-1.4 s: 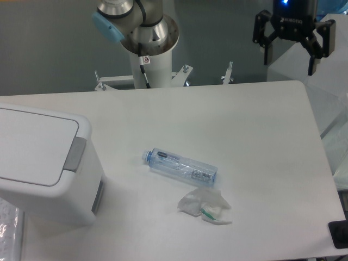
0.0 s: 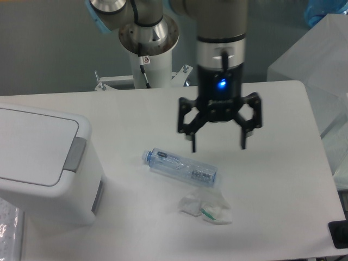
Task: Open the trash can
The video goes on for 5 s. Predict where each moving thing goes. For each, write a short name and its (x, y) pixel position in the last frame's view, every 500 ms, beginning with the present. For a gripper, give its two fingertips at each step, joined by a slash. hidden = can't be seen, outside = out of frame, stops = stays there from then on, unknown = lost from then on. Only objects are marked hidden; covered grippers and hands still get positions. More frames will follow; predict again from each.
white trash can lid: (33, 146) (33, 146) (33, 146) (33, 146) (33, 146) (33, 146) (33, 146) (33, 146) (33, 146) (33, 146) (19, 122)
gripper: (241, 149)/(195, 152) (191, 156)/(145, 159) (153, 161)/(108, 162) (142, 154)/(98, 153) (138, 159)/(94, 158) (131, 162)/(88, 160) (125, 165)/(81, 162) (124, 166)/(81, 163) stops

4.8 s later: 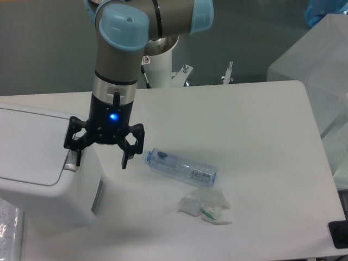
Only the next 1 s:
white trash can lid: (33, 146) (1, 92) hidden

